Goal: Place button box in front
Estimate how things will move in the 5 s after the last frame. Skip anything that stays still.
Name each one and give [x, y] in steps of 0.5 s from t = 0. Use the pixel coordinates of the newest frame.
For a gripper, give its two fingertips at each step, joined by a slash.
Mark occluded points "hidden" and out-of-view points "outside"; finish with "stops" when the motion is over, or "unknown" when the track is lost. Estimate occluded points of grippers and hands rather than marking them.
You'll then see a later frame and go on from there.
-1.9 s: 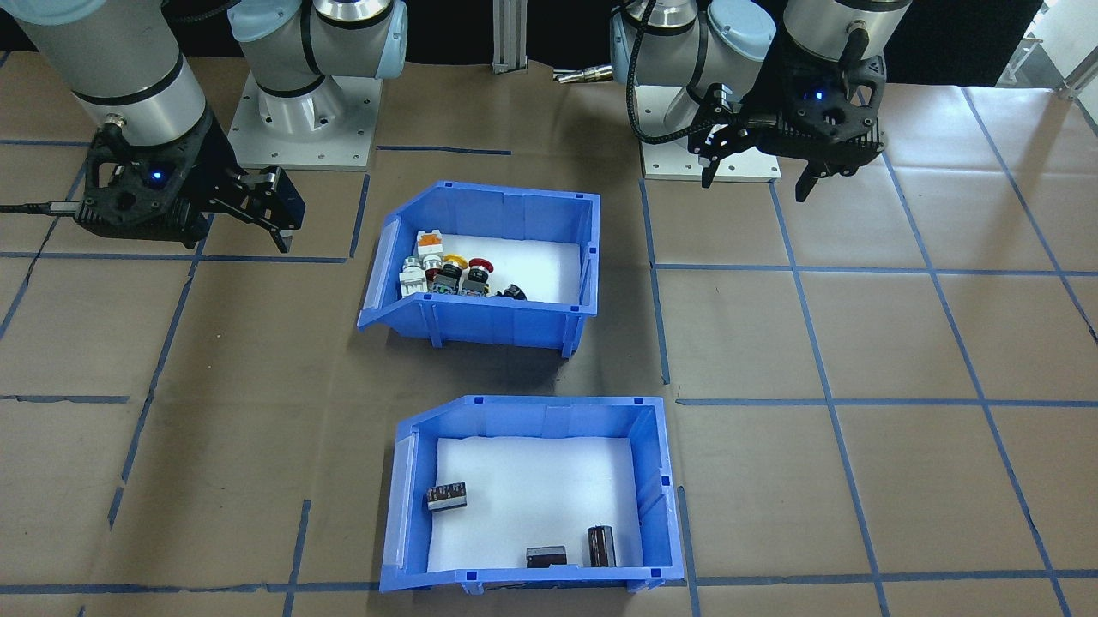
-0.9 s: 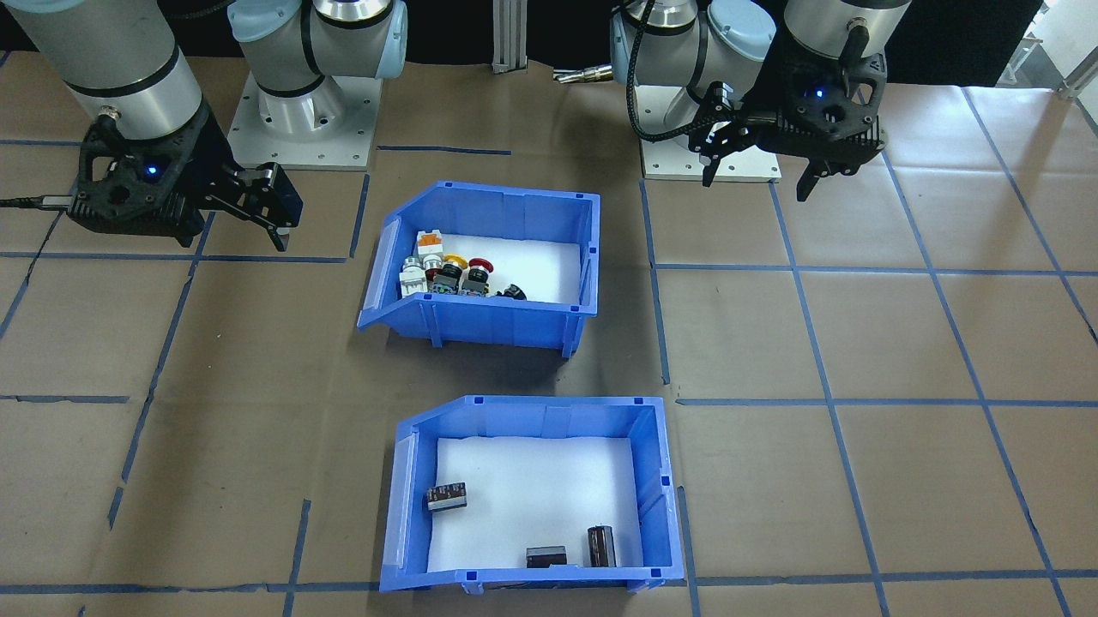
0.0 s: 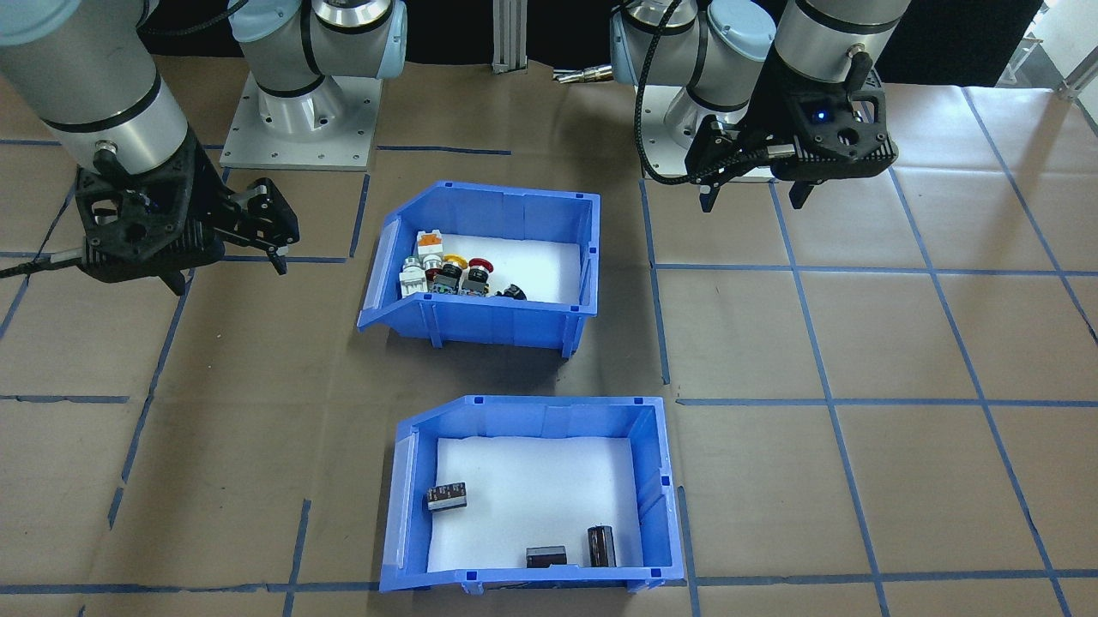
blue bin with push buttons: [487, 269] [487, 269] [487, 269] [487, 269] [487, 269] [487, 269] [487, 269] [491, 271] [536, 295] [581, 320] [610, 354]
blue bin with black capacitors: [532, 494] [532, 494] [532, 494] [532, 494] [532, 494] [532, 494] [532, 494] [522, 494] [398, 501] [274, 508] [172, 501]
left gripper: [281, 273]/[180, 293] [347, 332]/[285, 340] [412, 391]/[391, 387] [477, 445]/[490, 429] [534, 451]/[542, 433] [567, 454]/[572, 436] [560, 452]/[563, 437] [544, 451]/[546, 439] [408, 452]/[413, 440] [273, 453]/[280, 441] [160, 441]/[170, 429]
right gripper: [705, 211]/[796, 207] [662, 205]/[728, 196] [619, 200]/[660, 185] [579, 195]/[598, 174] [561, 191]/[574, 170] [544, 192]/[553, 173] [533, 201]/[538, 187] [524, 211]/[526, 202] [559, 235]/[563, 226] [594, 258]/[600, 250] [616, 294]/[623, 285]

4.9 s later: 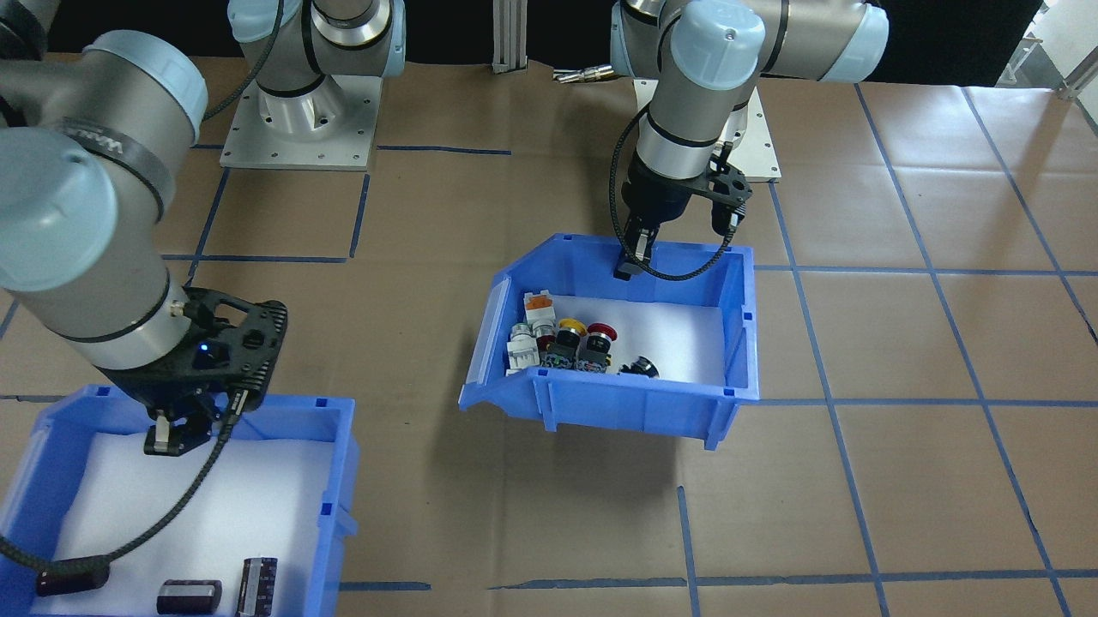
blue bin with push buttons: [618, 339] [577, 416] [537, 493] [501, 560] [502, 555] stops
blue bin with black capacitors: [173, 514] [165, 448] [157, 382] [153, 322] [183, 302] [219, 284] [297, 277] [355, 280] [413, 283] [454, 286] [460, 290]
left gripper: [163, 454]/[173, 442] [149, 385]/[158, 374] [136, 315]/[143, 305] [129, 252]/[136, 243] [177, 235]/[182, 226] [228, 219]/[233, 210] [309, 215]/[314, 207] [369, 221]/[373, 212] [429, 226]/[432, 218] [471, 232]/[473, 223] [476, 238]/[476, 227]
right gripper: [623, 278]/[630, 269] [587, 364]/[593, 353] [550, 450]/[556, 438] [518, 523]/[526, 507] [521, 492]/[547, 460] [534, 454]/[587, 409] [625, 357]/[759, 327] [664, 291]/[787, 276] [703, 226]/[814, 224] [721, 187]/[821, 195] [701, 196]/[795, 208]

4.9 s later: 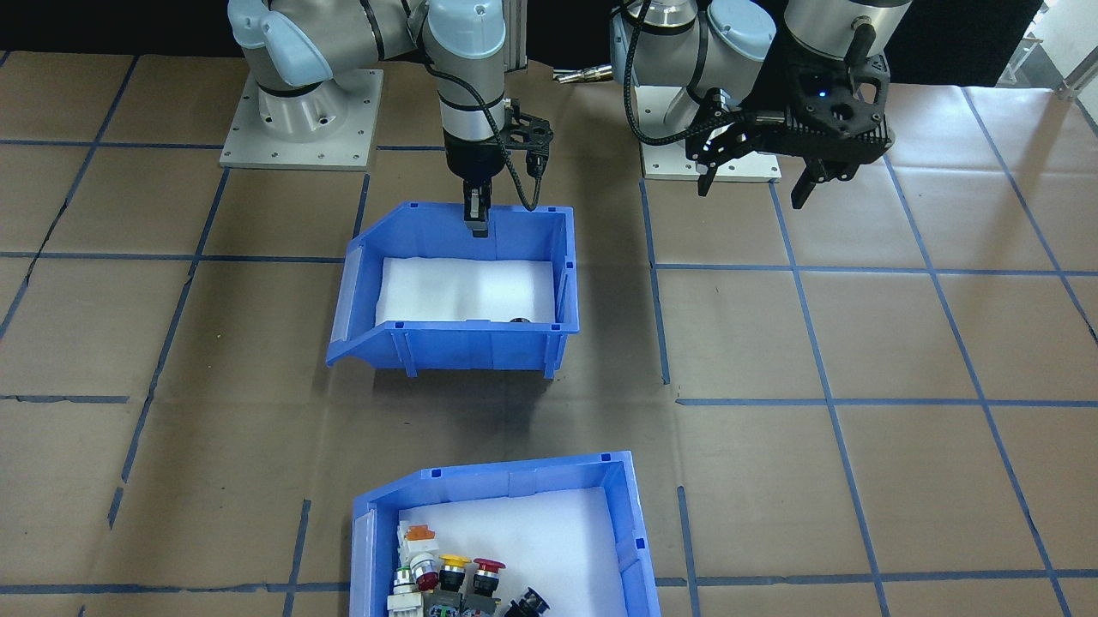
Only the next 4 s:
left gripper: [479, 236]/[479, 228] [465, 242]/[467, 226] [452, 248]/[456, 223] [416, 253]/[398, 232] [369, 257]/[318, 246] [323, 261]/[238, 260] [302, 268]/[210, 265] [287, 274]/[194, 269] [280, 278]/[185, 271]

